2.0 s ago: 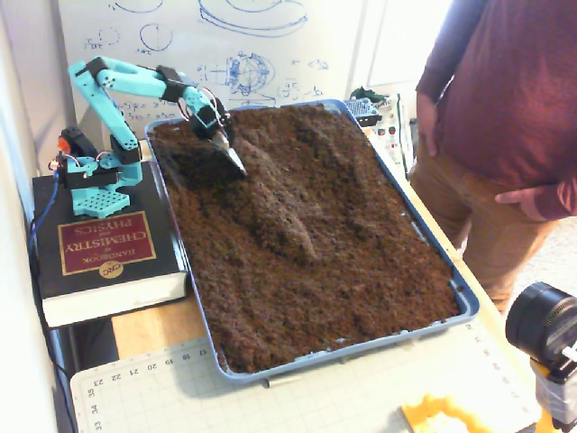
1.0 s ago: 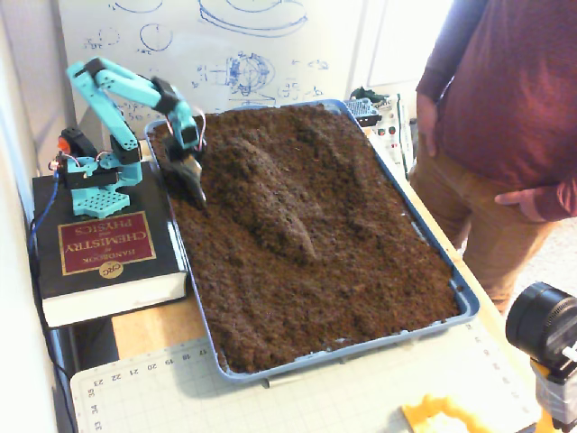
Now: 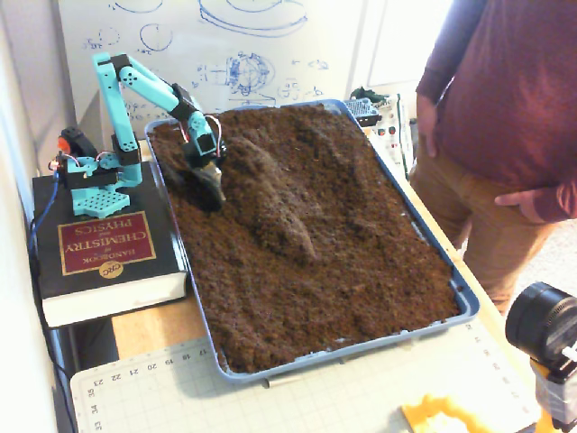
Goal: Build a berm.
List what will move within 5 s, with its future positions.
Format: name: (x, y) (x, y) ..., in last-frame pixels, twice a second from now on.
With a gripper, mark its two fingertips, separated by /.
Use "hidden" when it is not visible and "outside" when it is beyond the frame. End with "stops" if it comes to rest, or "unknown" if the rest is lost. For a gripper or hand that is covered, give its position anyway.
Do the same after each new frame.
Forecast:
gripper with scoop blade: (223, 206)/(220, 185) (226, 194)/(220, 173) (229, 182)/(221, 161) (210, 185)/(206, 161) (198, 192)/(199, 167) (207, 191)/(208, 166) (217, 183)/(216, 159) (225, 174)/(222, 150) (234, 165)/(228, 141) (230, 182)/(226, 158) (219, 217)/(217, 194)

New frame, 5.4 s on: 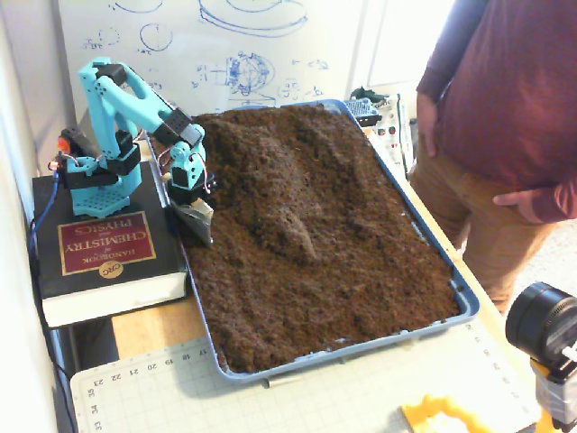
gripper with scoop blade: (210, 245)/(210, 222) (210, 248)/(211, 224) (211, 251)/(212, 226) (240, 262)/(242, 237) (244, 261)/(247, 236) (248, 254)/(250, 229) (258, 240)/(257, 215) (269, 225)/(264, 200) (278, 213)/(270, 186) (282, 207)/(273, 174) (296, 177)/(279, 145)

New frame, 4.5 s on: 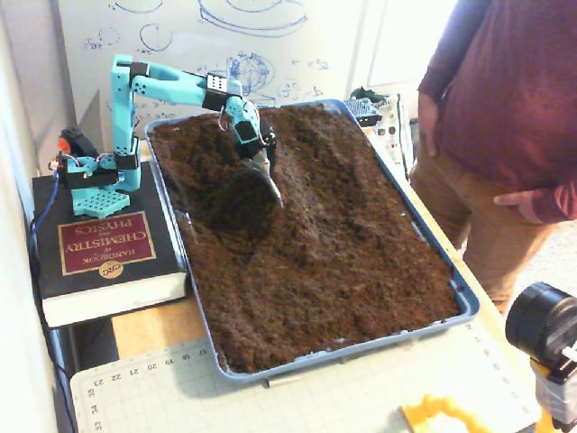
gripper with scoop blade: (282, 207)/(273, 174) (296, 177)/(279, 145) (270, 134)/(252, 102) (209, 169)/(198, 139) (210, 207)/(195, 174) (213, 214)/(201, 182) (205, 213)/(198, 186) (209, 214)/(203, 187) (210, 218)/(204, 192) (224, 219)/(216, 194) (248, 208)/(236, 183)

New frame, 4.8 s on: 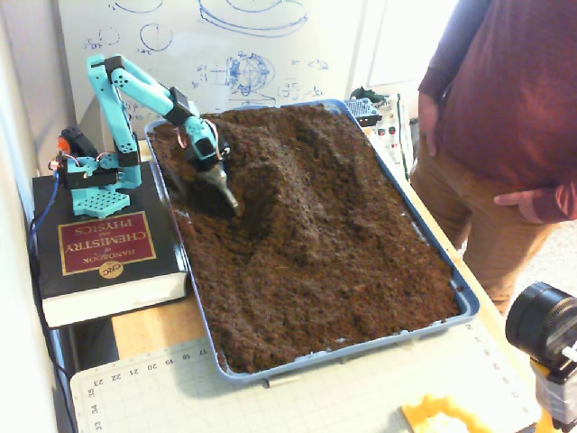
gripper with scoop blade: (239, 215)/(228, 190) (261, 198)/(247, 171) (281, 182)/(264, 152) (278, 174)/(262, 144) (246, 182)/(233, 153) (214, 189)/(204, 162) (208, 190)/(201, 164) (219, 186)/(213, 162) (230, 182)/(226, 159) (253, 165)/(245, 141) (282, 136)/(267, 108)

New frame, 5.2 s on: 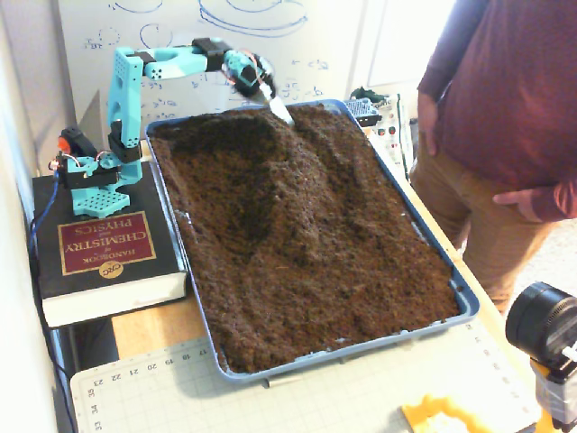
gripper with scoop blade: (293, 124)/(274, 93) (351, 133)/(331, 103) (334, 180)/(322, 152) (324, 185)/(312, 159) (308, 182)/(299, 158) (295, 180)/(288, 156) (329, 139)/(316, 109) (315, 157)/(302, 130) (315, 163)/(301, 138) (304, 168)/(292, 143) (293, 171)/(282, 146)

